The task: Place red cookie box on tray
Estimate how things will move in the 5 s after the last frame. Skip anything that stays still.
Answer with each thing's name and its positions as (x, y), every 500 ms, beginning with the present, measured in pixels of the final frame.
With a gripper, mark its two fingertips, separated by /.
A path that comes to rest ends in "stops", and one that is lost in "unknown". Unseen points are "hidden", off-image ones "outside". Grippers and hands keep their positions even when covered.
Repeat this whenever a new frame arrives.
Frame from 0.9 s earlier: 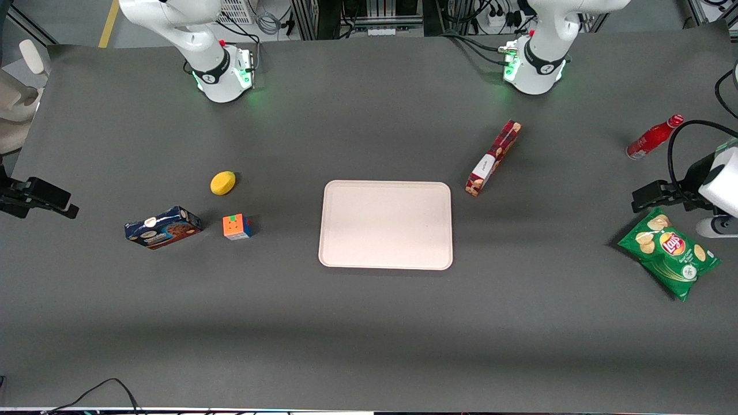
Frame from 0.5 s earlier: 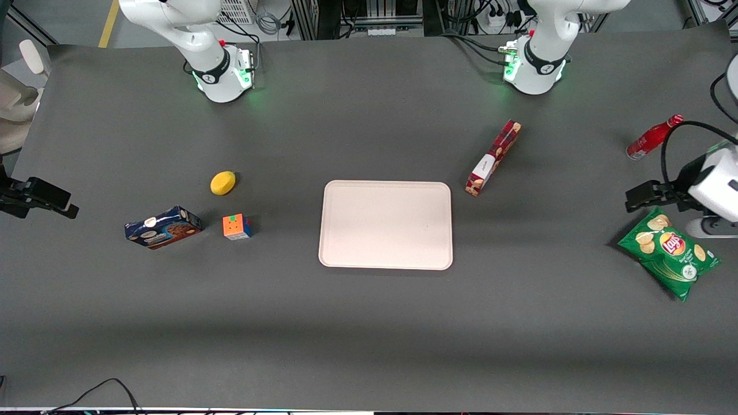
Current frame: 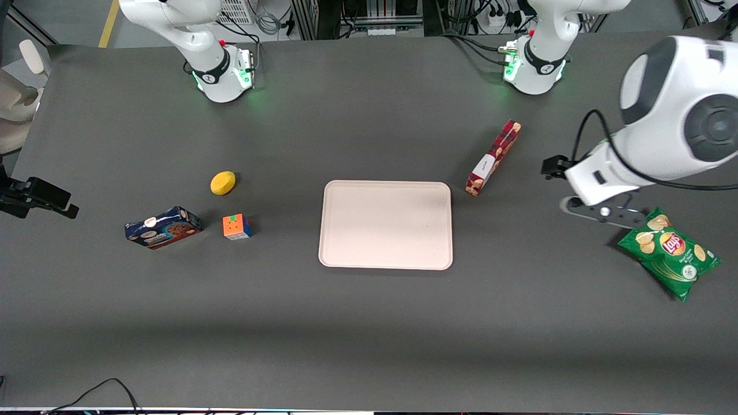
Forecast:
red cookie box: (494, 158) (494, 158) (494, 158) (494, 158) (492, 158) (491, 160) (489, 166) (431, 193) (426, 217) (430, 223) (432, 226)
gripper: (550, 173)/(593, 182) (514, 161)/(551, 173) (487, 141)/(517, 155) (480, 140)/(507, 154) (481, 149)/(495, 156) (494, 157)/(499, 159) (487, 160)/(492, 162) (426, 195)/(431, 196) (425, 216)/(429, 217) (428, 223)/(433, 223) (426, 231)/(448, 233)

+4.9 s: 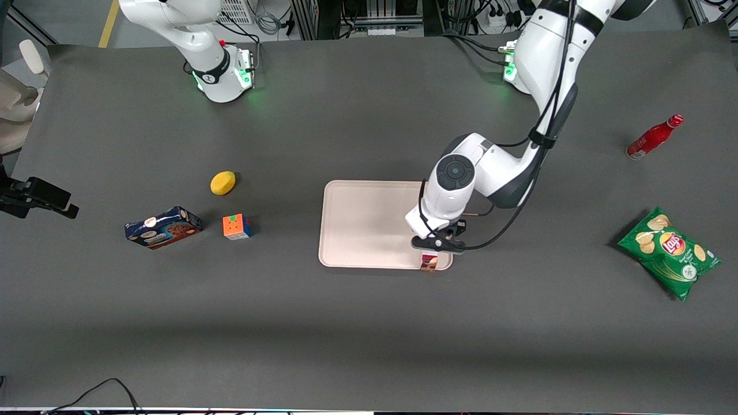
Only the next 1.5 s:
gripper: (427, 228)/(445, 230) (461, 243)/(498, 243) (573, 209)/(617, 210) unknown

